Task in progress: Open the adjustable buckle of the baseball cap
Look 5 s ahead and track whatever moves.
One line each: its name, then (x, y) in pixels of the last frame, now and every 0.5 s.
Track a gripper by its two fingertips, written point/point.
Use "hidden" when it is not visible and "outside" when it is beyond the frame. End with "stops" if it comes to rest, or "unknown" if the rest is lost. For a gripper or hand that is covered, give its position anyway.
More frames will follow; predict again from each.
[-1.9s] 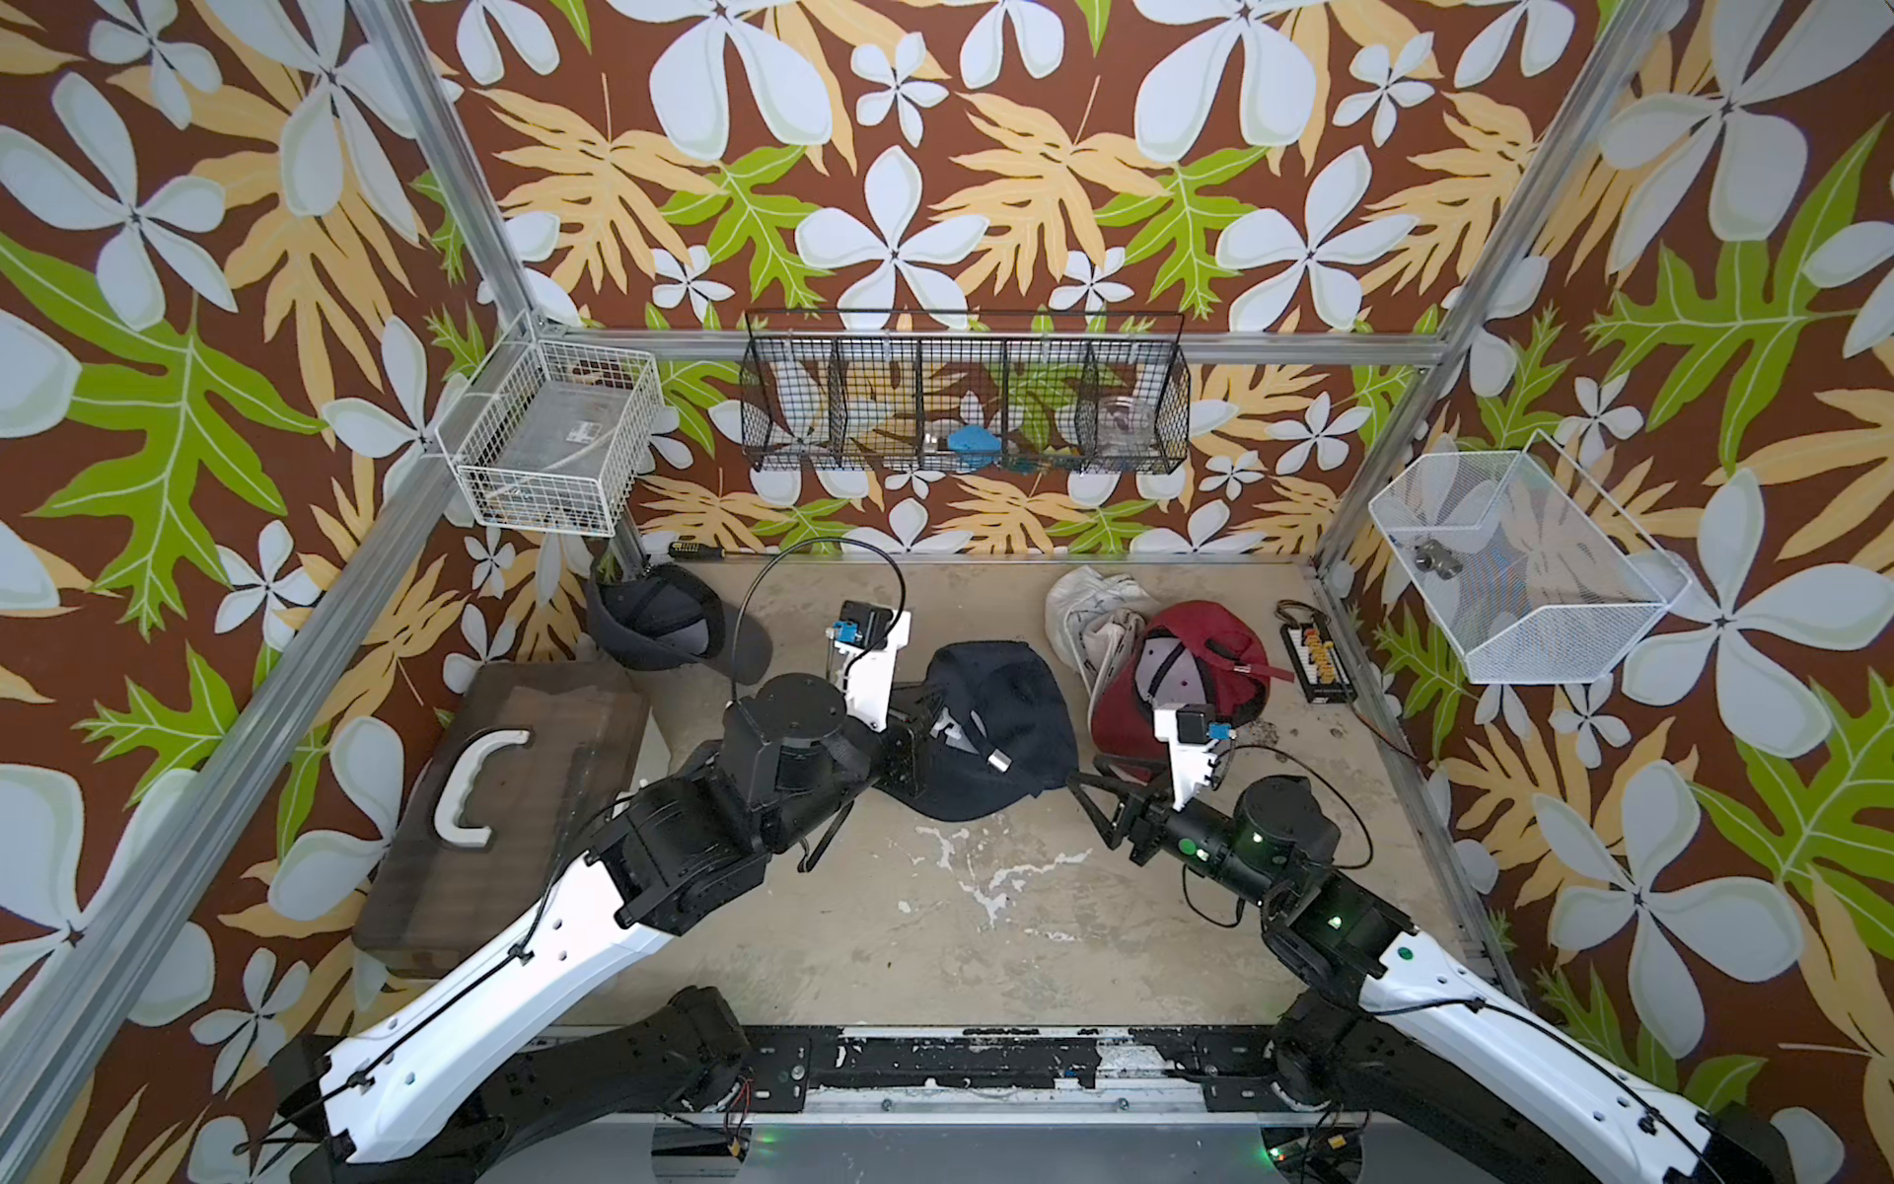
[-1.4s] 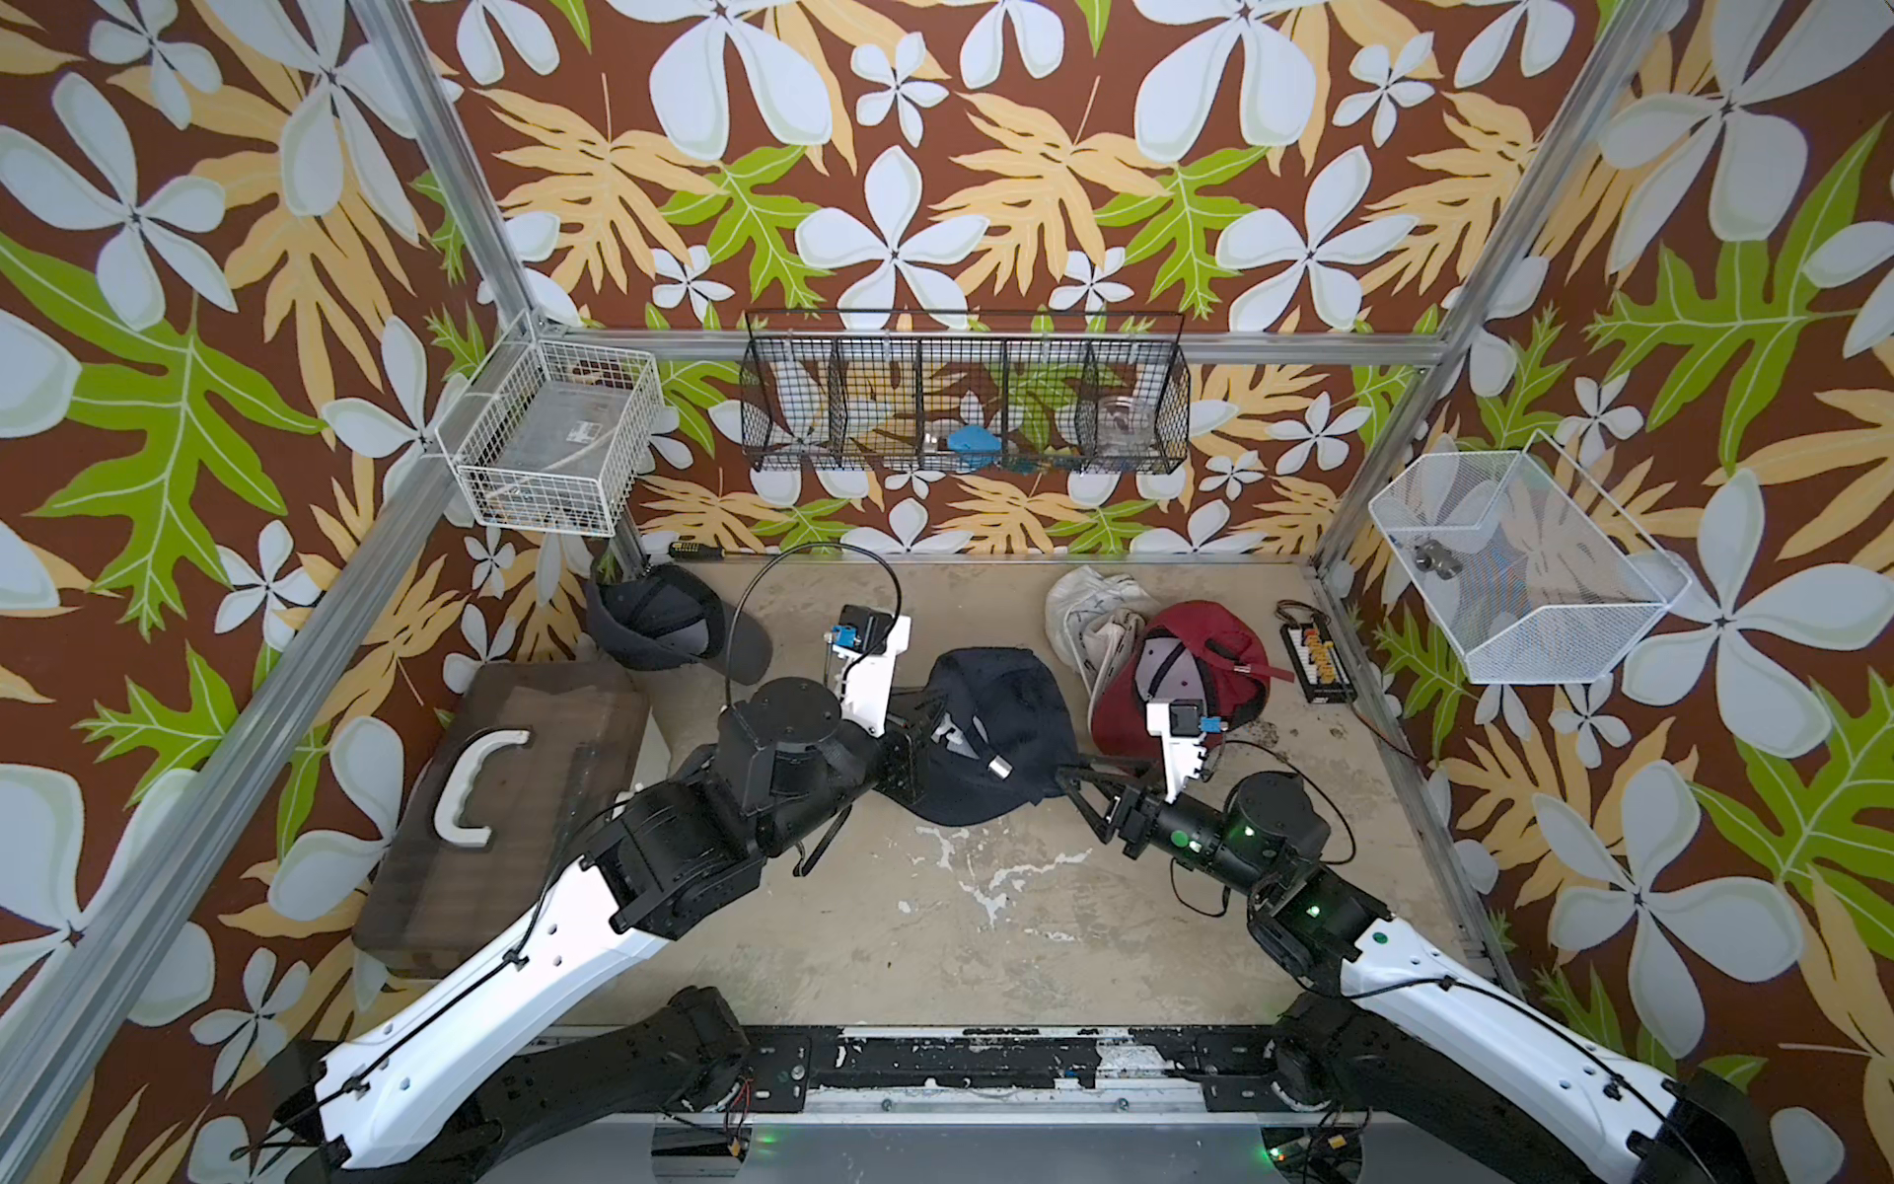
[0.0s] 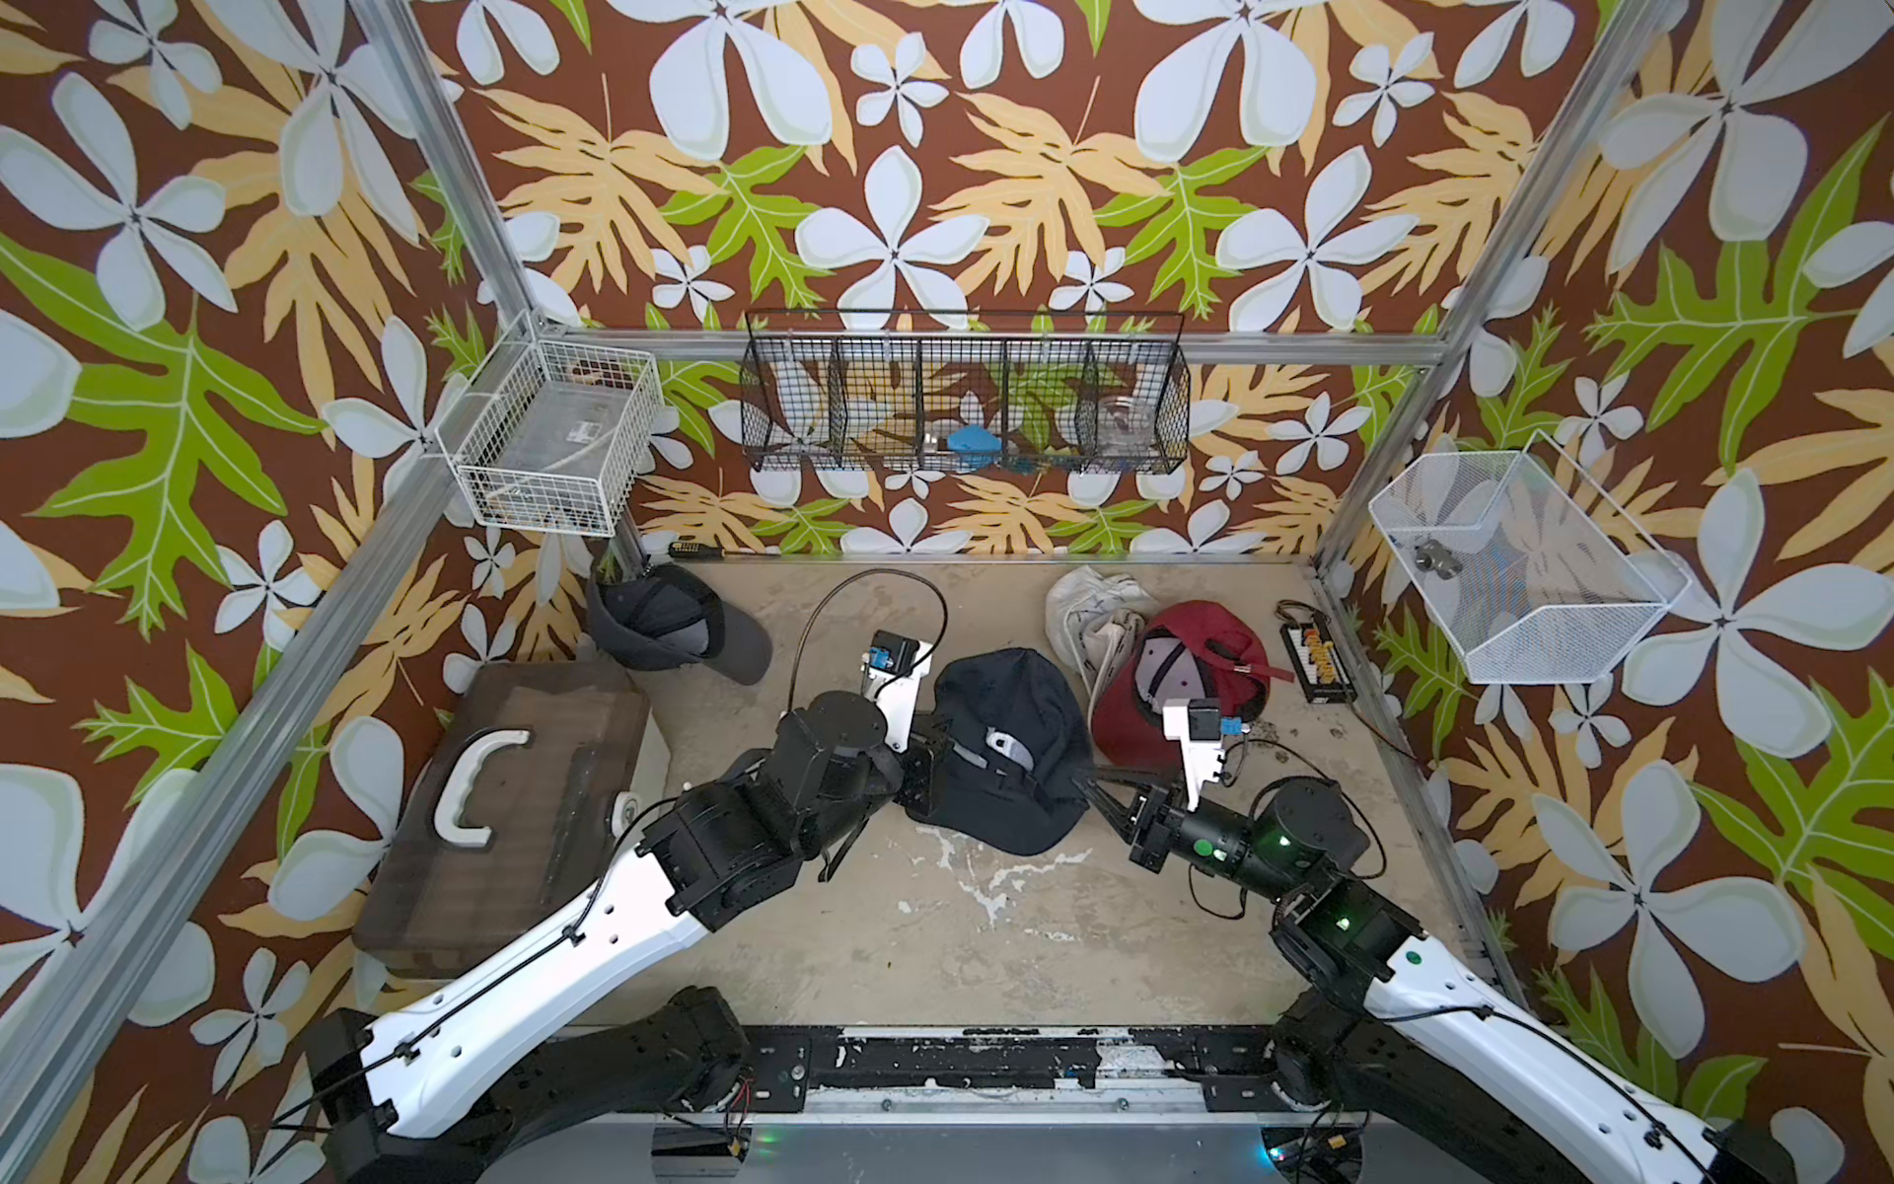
navy baseball cap: (1006, 752) (1009, 749) (1028, 763) (1102, 786) (1016, 754) (1019, 757) (1030, 763) (1037, 767) stops
robot's left gripper: (948, 721)/(952, 722) (889, 711)/(960, 734) (886, 718)/(950, 740) (932, 736)/(977, 757) (958, 734)/(999, 754) (990, 746)/(1022, 764) (1015, 762)/(1046, 781) (1031, 761)/(1060, 778) (1035, 759)/(1060, 772) (1043, 759)/(1051, 763) (1032, 745)/(1034, 746)

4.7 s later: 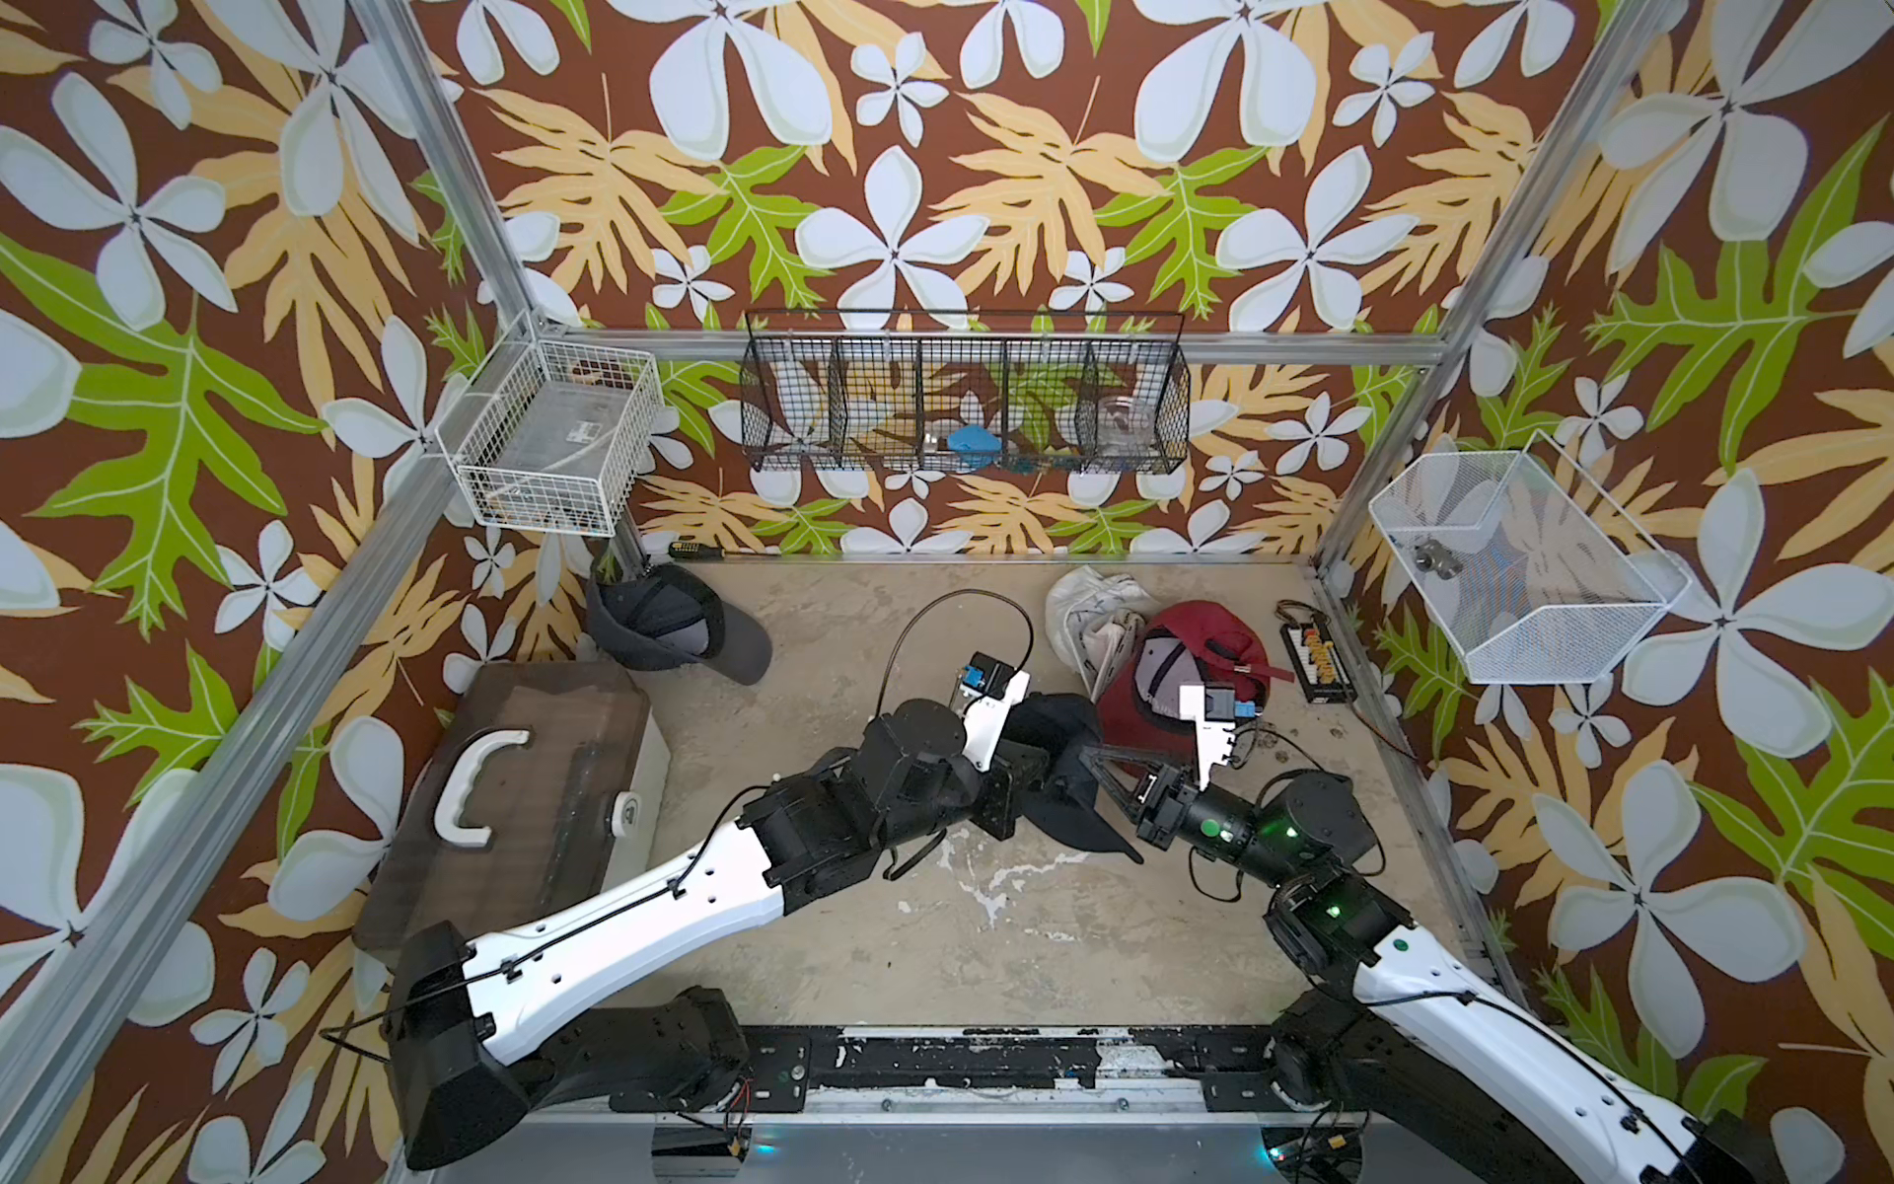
navy baseball cap: (1051, 767) (1048, 765) (1045, 764) (1057, 752) (1064, 710) (1067, 693) (1051, 695) (1054, 702) (1060, 704) (1065, 713) (1062, 748)
robot's left gripper: (1044, 758)/(1046, 759) (1020, 740)/(1022, 742) (988, 740)/(990, 741) (971, 743)/(993, 754) (943, 738)/(981, 758) (962, 716)/(1013, 758) (969, 698)/(1018, 741) (997, 689)/(1043, 729) (1019, 695)/(1039, 714) (1027, 689)/(1029, 691) (1058, 683)/(1060, 685)
robot's right gripper: (1083, 752)/(1083, 752) (1088, 754)/(1088, 753) (1094, 756)/(1094, 755) (1091, 738)/(1091, 737) (1107, 692)/(1107, 691) (1106, 656)/(1106, 655) (1105, 653)/(1105, 653) (1106, 662)/(1106, 662) (1111, 666)/(1110, 666) (1117, 680)/(1117, 679) (1118, 713)/(1120, 711)

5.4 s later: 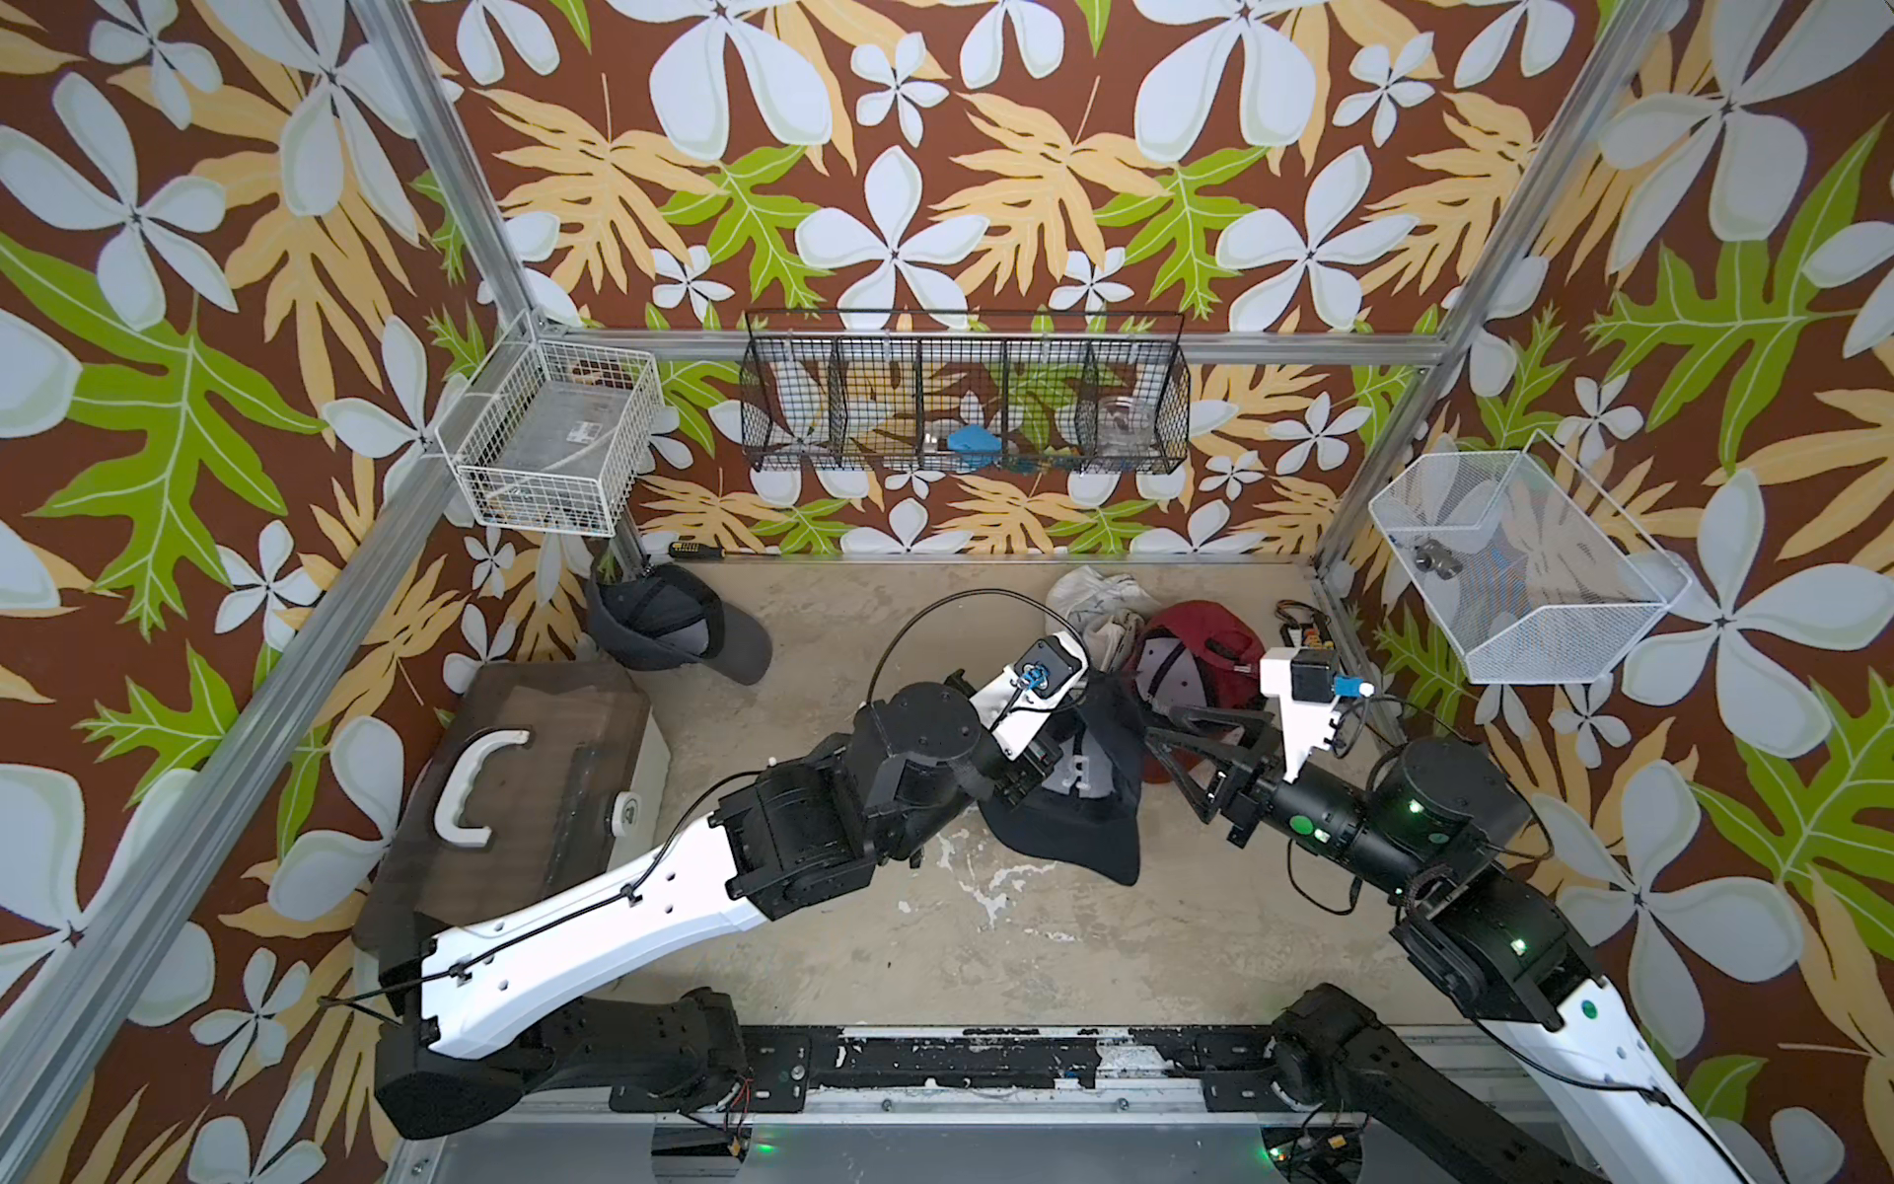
robot's left gripper: (1057, 685)/(1059, 688) (1069, 686)/(1071, 689) (1071, 686)/(1073, 688) (1071, 693)/(1073, 695) (1079, 698)/(1081, 700) (1085, 712)/(1088, 714) (1090, 722)/(1092, 724) stops
robot's right gripper: (1147, 736)/(1169, 714) (1165, 751)/(1193, 719) (1148, 745)/(1176, 714) (1120, 750)/(1150, 715) (1085, 747)/(1117, 711) (1095, 724)/(1119, 700) (1112, 709)/(1120, 703) (1123, 703)/(1128, 699) (1126, 703)/(1130, 700) (1105, 737)/(1110, 732) (1090, 748)/(1107, 730)

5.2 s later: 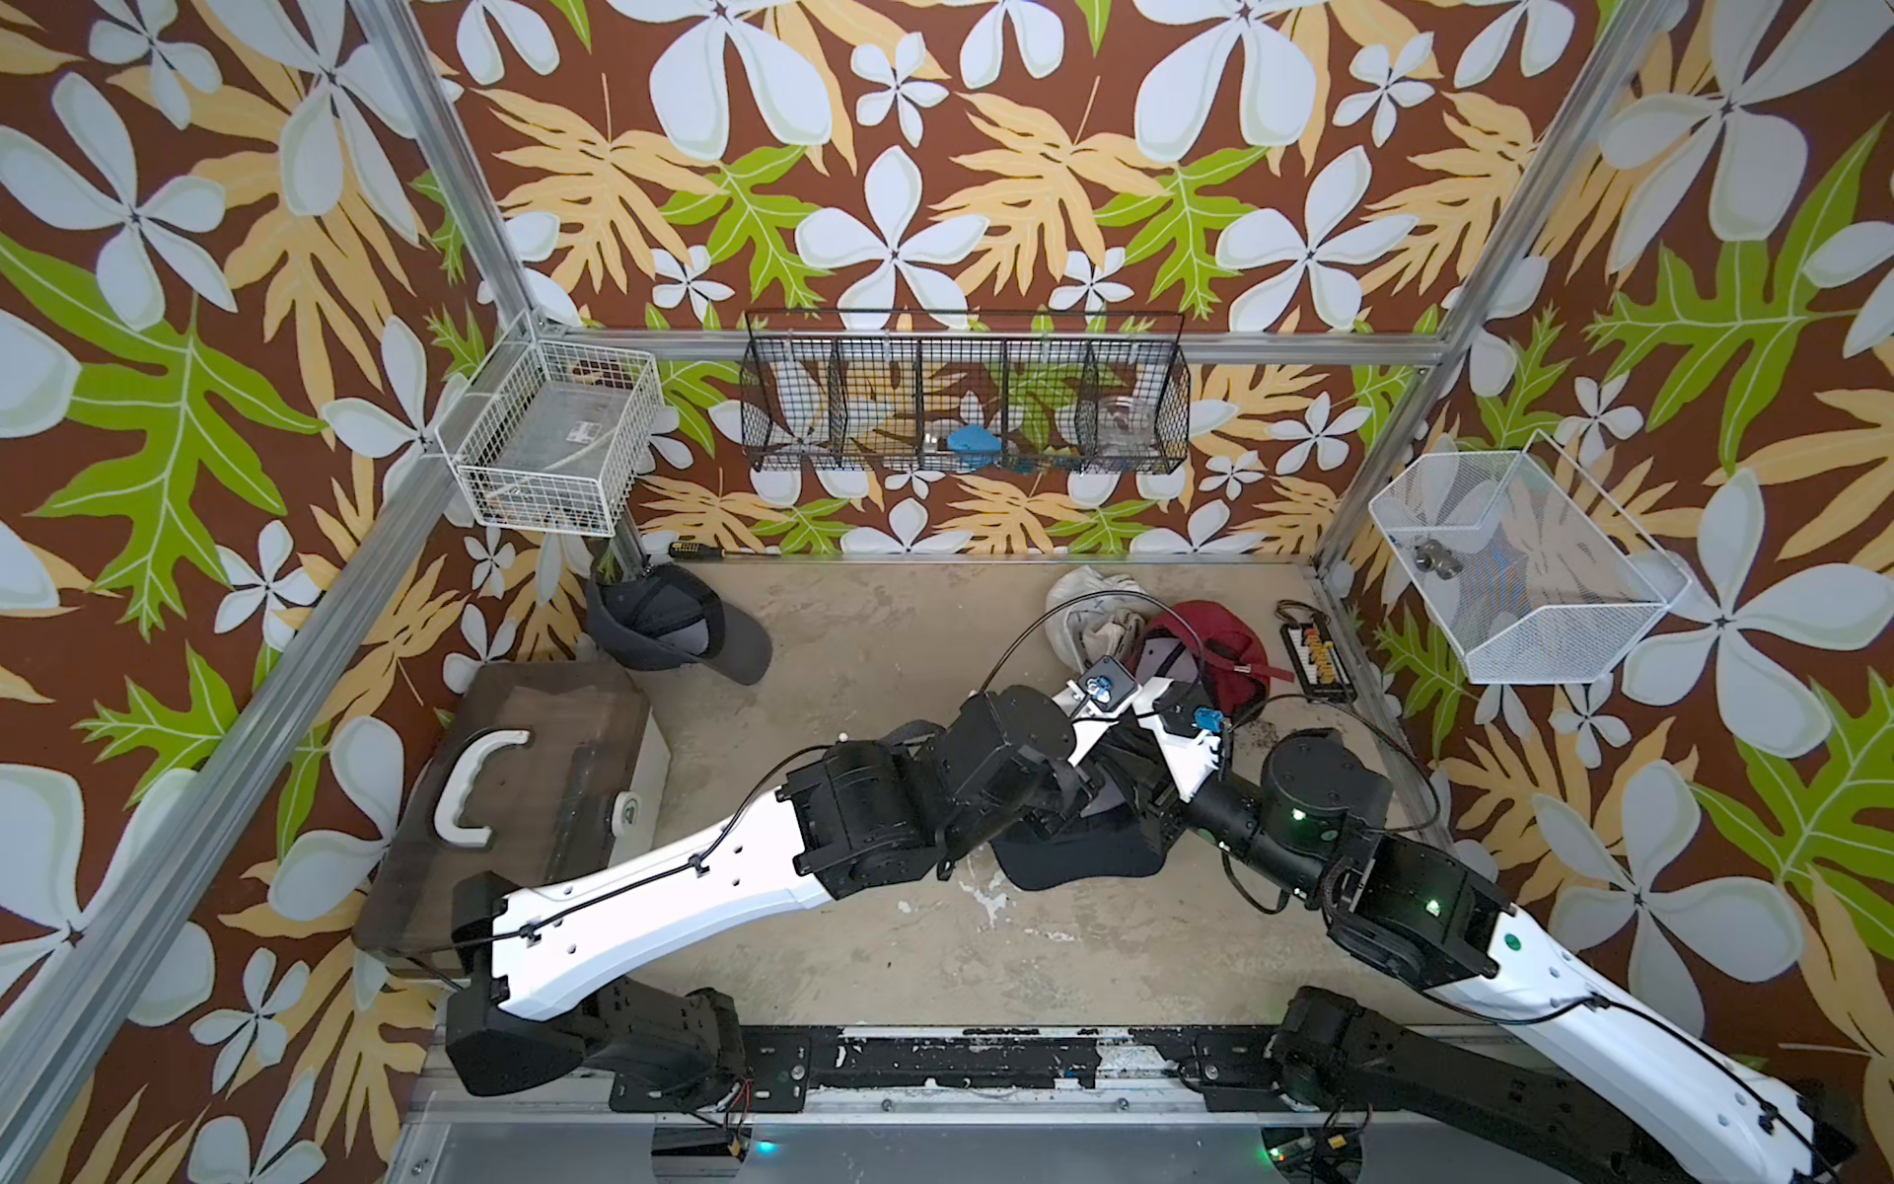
navy baseball cap: (1080, 796) (1082, 791) (1092, 780) (1092, 758) (1092, 781) (1041, 809) (1009, 813) (984, 819) (974, 812) (934, 744) (886, 687)
robot's left gripper: (1087, 737)/(1089, 739) (1098, 743)/(1099, 745) (1094, 764)/(1095, 767) (1070, 776)/(1072, 778) (1020, 721)/(1022, 723) (1004, 706)/(1006, 708) (997, 710)/(999, 712) (984, 708)/(986, 710) (937, 669)/(939, 670) (904, 603)/(905, 604) (847, 547)/(849, 548)
robot's right gripper: (1088, 745)/(1106, 726) (1102, 733)/(1106, 729) (1123, 713)/(1126, 710) (1138, 689)/(1141, 687) (1138, 707)/(1141, 704) (1110, 749)/(1116, 745) (1094, 789)/(1105, 780) (1093, 790)/(1123, 769) (1160, 755)/(1198, 733) (1194, 759)/(1236, 738) (1201, 774)/(1245, 751)

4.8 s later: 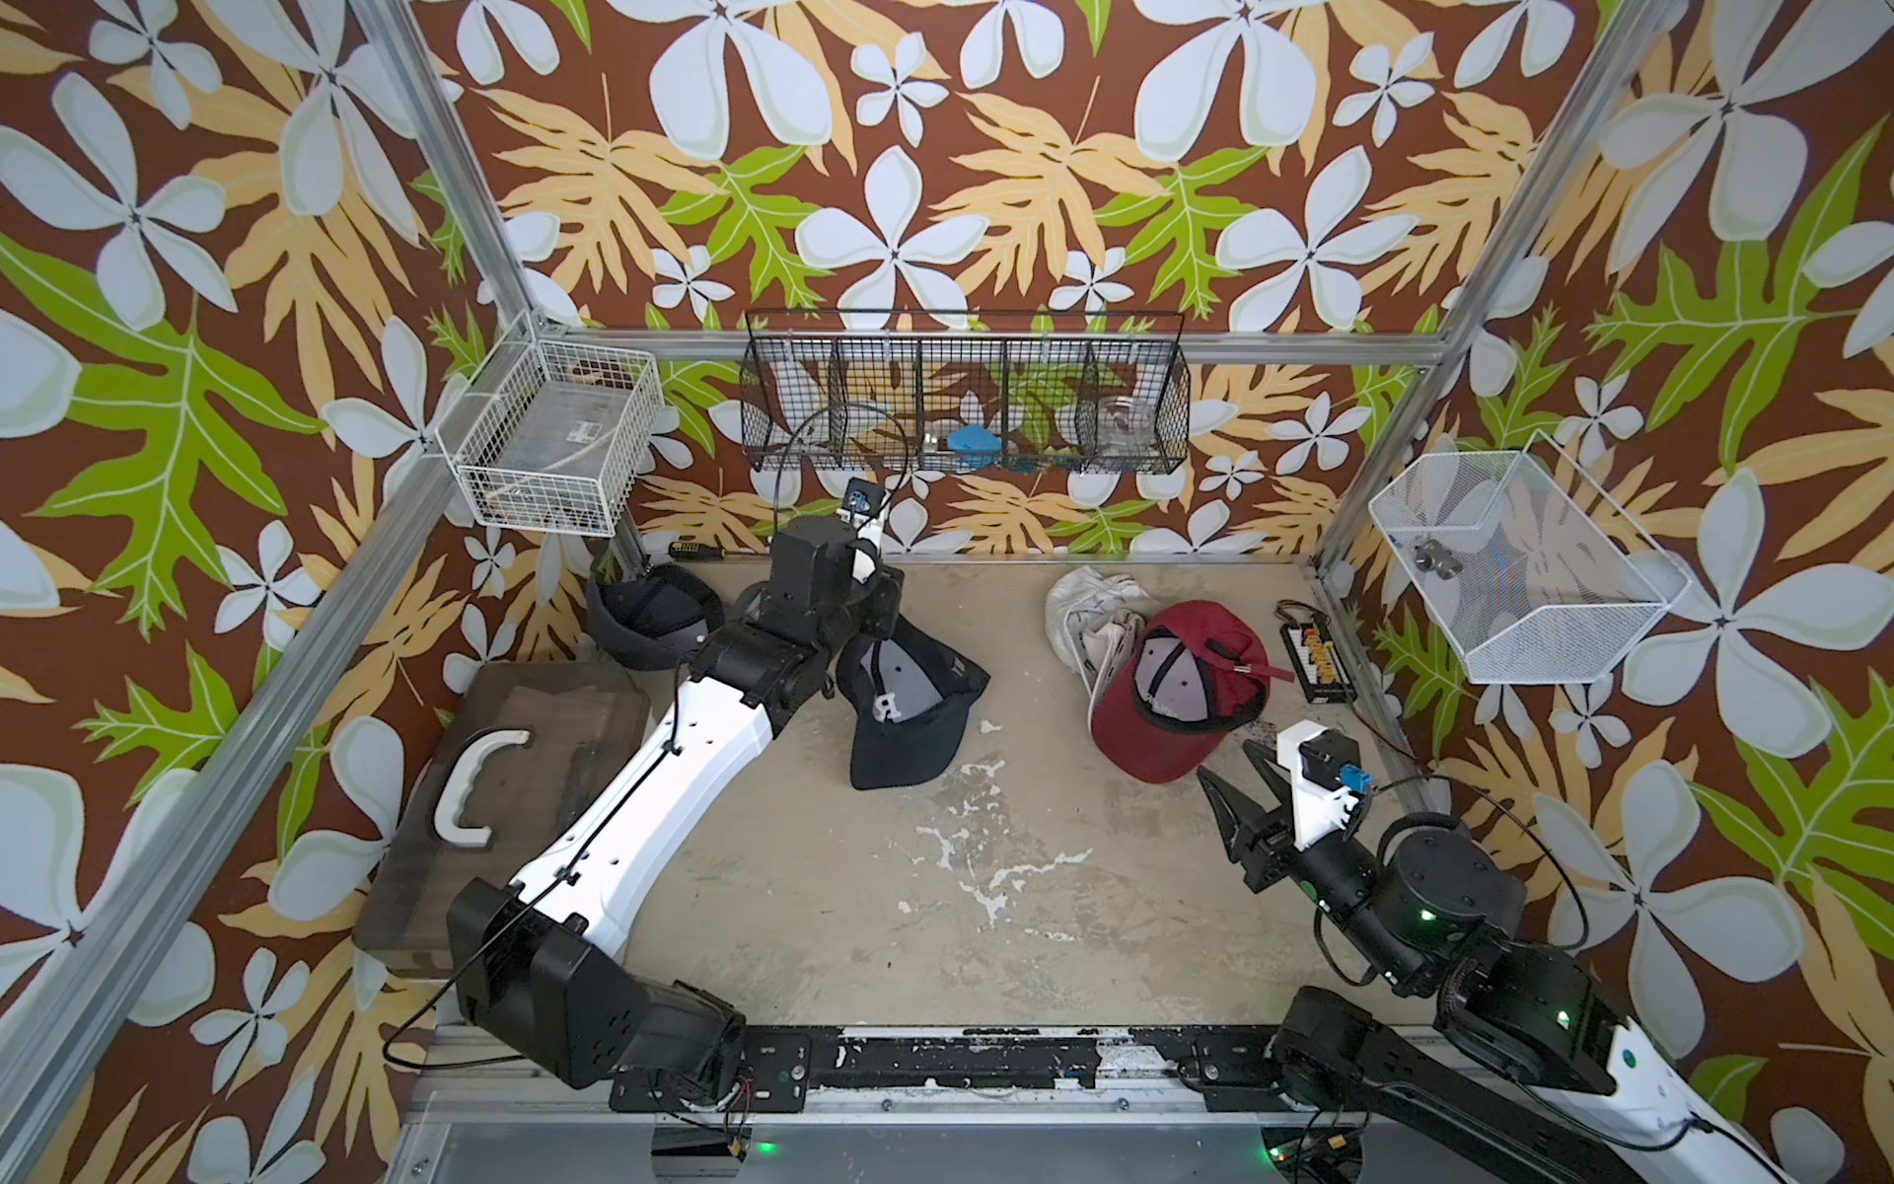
navy baseball cap: (909, 699) (852, 669) (790, 625) (707, 617) (702, 640) (707, 657) stops
robot's left gripper: (875, 564)/(878, 564) (812, 531)/(814, 532) (728, 498)/(729, 498) (661, 486)/(663, 485) (630, 519)/(689, 496) (652, 492)/(718, 473) (871, 537)/(933, 553) (1036, 588)/(1086, 620) (1098, 609)/(1143, 642) (1117, 612)/(1161, 644) (1136, 607)/(1178, 637)
robot's right gripper: (1198, 769)/(1241, 747) (1202, 784)/(1246, 762) (1200, 791)/(1244, 768) (1198, 792)/(1242, 770) (1196, 793)/(1240, 770) (1206, 779)/(1252, 758) (1237, 740)/(1289, 728) (1249, 765)/(1300, 757) stops

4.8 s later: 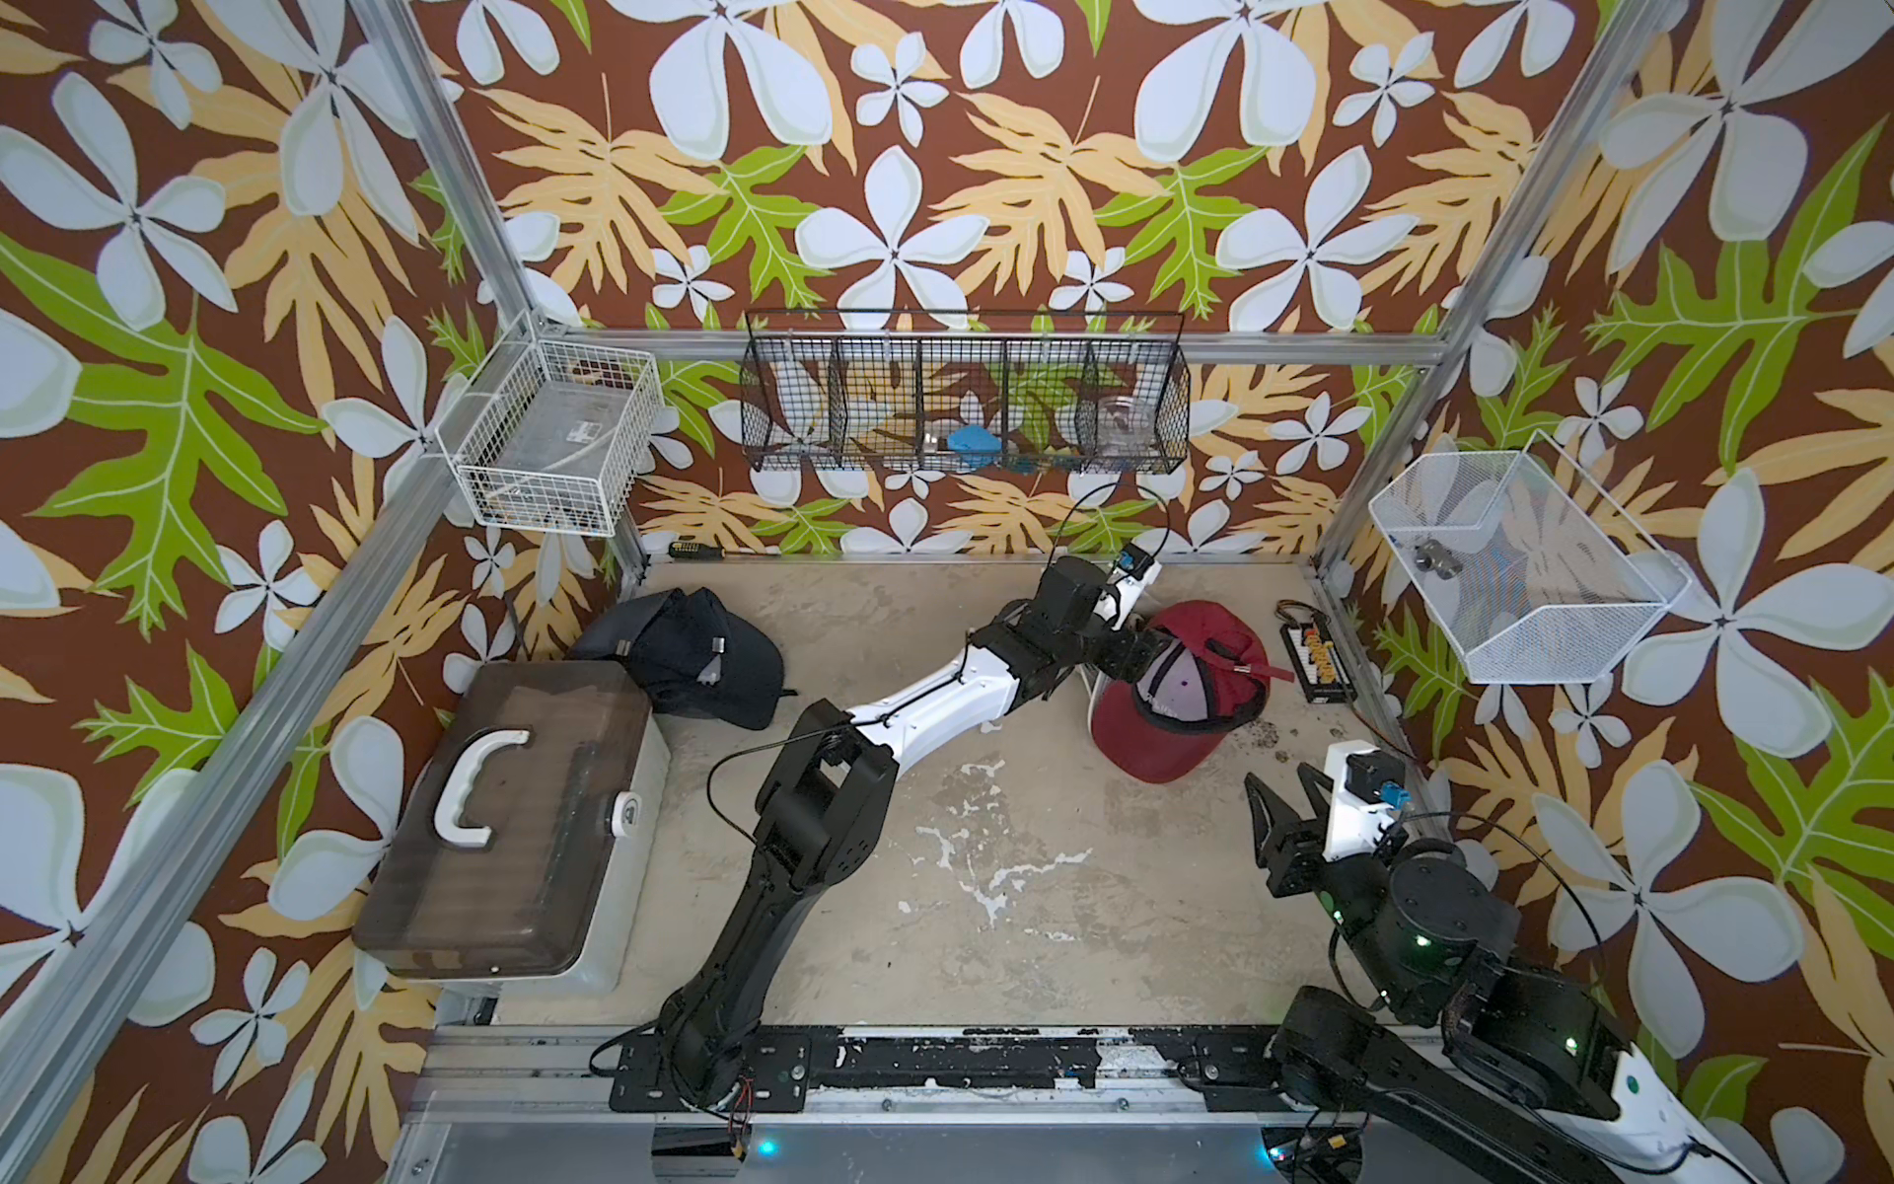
red baseball cap: (1181, 687) (1181, 687) (1179, 687) (1176, 678) (1163, 658) (1127, 649) (1091, 662) (1057, 679) (1030, 697) (1035, 722) (1046, 749)
robot's left gripper: (1128, 611)/(1172, 642) (1138, 617)/(1179, 644) (1153, 629)/(1164, 637) (1160, 622)/(1162, 623) (1148, 600)/(1151, 602) (1099, 590)/(1102, 592) (1040, 599)/(1044, 601) (991, 620)/(995, 622) (969, 643)/(973, 645) (976, 670)/(980, 671) (990, 695)/(993, 697)
robot's right gripper: (1247, 777)/(1296, 769) (1245, 777)/(1294, 768) (1245, 777)/(1294, 769) (1245, 777)/(1295, 769) (1249, 777)/(1298, 769) (1252, 776)/(1302, 768) (1229, 776)/(1281, 765) (1175, 772)/(1227, 752) (1143, 752)/(1195, 729) (1125, 740)/(1177, 715) (1123, 732)/(1174, 707)

